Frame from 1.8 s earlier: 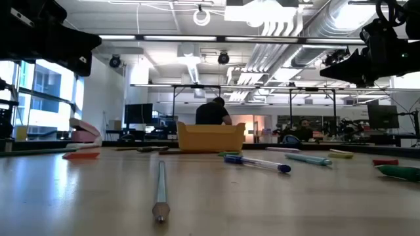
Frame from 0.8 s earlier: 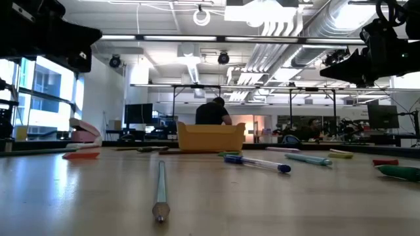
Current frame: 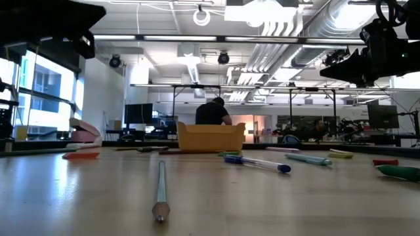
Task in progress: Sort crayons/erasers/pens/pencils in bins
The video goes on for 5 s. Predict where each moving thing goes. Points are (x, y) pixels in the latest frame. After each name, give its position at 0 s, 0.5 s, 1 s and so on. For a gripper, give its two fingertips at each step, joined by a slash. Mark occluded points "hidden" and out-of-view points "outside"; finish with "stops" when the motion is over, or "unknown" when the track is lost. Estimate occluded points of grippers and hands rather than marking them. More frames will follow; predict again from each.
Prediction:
dark red pencil: (189, 152) (189, 152) (189, 152) (189, 152) (189, 152) (188, 152) (188, 152) (191, 151) (202, 146) (210, 118) (213, 108)
robot's left gripper: (106, 10)/(105, 10) (148, 27)/(148, 27) (175, 75)/(175, 75) (183, 127)/(185, 126) (184, 150)/(187, 150) (181, 153)/(184, 153) (180, 156)/(181, 156) (180, 154)/(181, 154) (187, 145)/(187, 145) (202, 120)/(202, 120) (209, 104)/(209, 104)

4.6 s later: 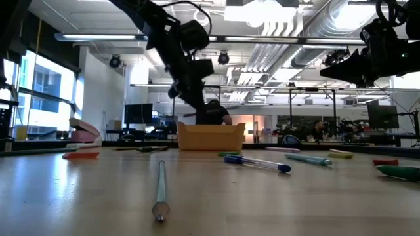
dark red pencil: (211, 111) (214, 108) (219, 125) (222, 125) hidden hidden hidden hidden hidden hidden hidden
robot's left gripper: (204, 111)/(204, 111) (208, 109)/(209, 109) (209, 127)/(209, 127) (212, 129)/(212, 129) (213, 131)/(214, 131) (212, 128)/(214, 127) (208, 101)/(209, 101) (195, 87)/(195, 87) (185, 75)/(185, 75) (173, 67)/(173, 67) (165, 60)/(165, 60)
robot's right gripper: (320, 74)/(320, 74) (320, 74)/(320, 74) (320, 74)/(320, 74) (320, 74)/(320, 74) (320, 74)/(320, 74) (320, 74)/(320, 74) (320, 74)/(320, 74) (320, 74)/(320, 74) (320, 74)/(320, 74) (320, 74)/(320, 74) (321, 45)/(321, 45)

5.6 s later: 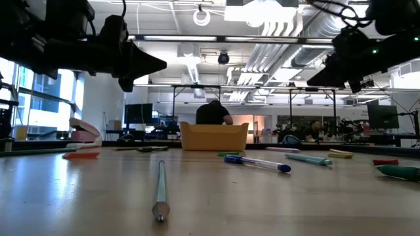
light pink pen: (283, 149) (283, 149) (283, 149) (283, 149) (284, 149) (284, 149) (285, 149) (285, 149) (300, 131) (336, 85) (373, 39)
robot's right gripper: (307, 85)/(307, 85) (292, 102)/(292, 102) (288, 138)/(289, 138) (287, 150)/(294, 150) (292, 151)/(295, 151) (291, 147)/(299, 147) (288, 151)/(298, 150) (293, 156)/(299, 156) (295, 144)/(296, 145) (313, 103)/(315, 104) (398, 16)/(403, 18)

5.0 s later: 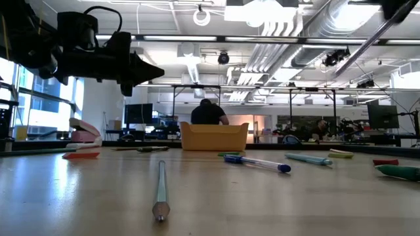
robot's left gripper: (164, 73)/(164, 73) (163, 78)/(163, 78) (163, 78)/(163, 78) (163, 78)/(163, 78) (163, 84)/(163, 84) (162, 89)/(162, 89) (161, 108)/(161, 108) (118, 127)/(118, 127) (82, 146)/(88, 145) (64, 158)/(68, 160) (60, 156)/(60, 157)
robot's right gripper: (398, 16)/(403, 18) outside outside outside outside (271, 60)/(271, 60) (238, 71)/(238, 71) (244, 85)/(244, 85) (243, 77)/(243, 77) (242, 73)/(242, 73) (242, 73)/(242, 73)

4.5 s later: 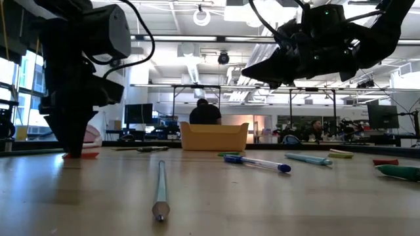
orange eraser: (81, 155) (79, 155) (72, 144) hidden hidden hidden hidden hidden hidden hidden hidden
robot's left gripper: (64, 158)/(68, 160) (60, 156)/(60, 157) (58, 142)/(57, 142) (3, 90)/outside outside outside outside outside outside (162, 33)/(162, 33) (180, 53)/(180, 53)
robot's right gripper: (242, 73)/(242, 73) (242, 73)/(242, 73) (242, 73)/(242, 73) (242, 74)/(242, 74) (242, 74)/(242, 74) (242, 74)/(242, 74) (242, 75)/(242, 75) (242, 75)/(242, 75) (242, 75)/(242, 75) (241, 77)/(241, 77) (251, 102)/(251, 102)

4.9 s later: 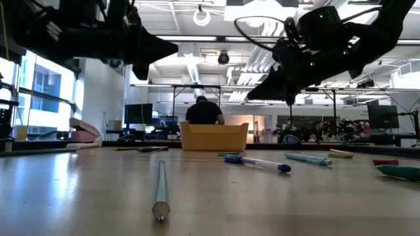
peach-coloured pencil: (341, 151) (341, 151) (341, 151) (341, 151) (341, 151) (337, 151) (316, 136) (280, 86) (258, 54) (254, 46) (255, 41)
robot's left gripper: (178, 48)/(178, 48) (184, 74)/(184, 74) (185, 78)/(185, 78) (185, 78)/(185, 78) (185, 78)/(185, 78) (185, 80)/(185, 80) (184, 81)/(184, 81) (208, 65)/(208, 59) (253, 45)/(253, 35) (255, 39)/(254, 28) (251, 43)/(251, 34)
robot's right gripper: (247, 97)/(247, 97) (278, 114)/(281, 115) (327, 112)/(339, 110) (340, 143)/(351, 143) (343, 153)/(354, 154) (351, 158)/(356, 158) (326, 140)/(326, 140) (281, 89)/(281, 90) (261, 65)/(261, 65) (259, 57)/(259, 57) (259, 54)/(259, 54)

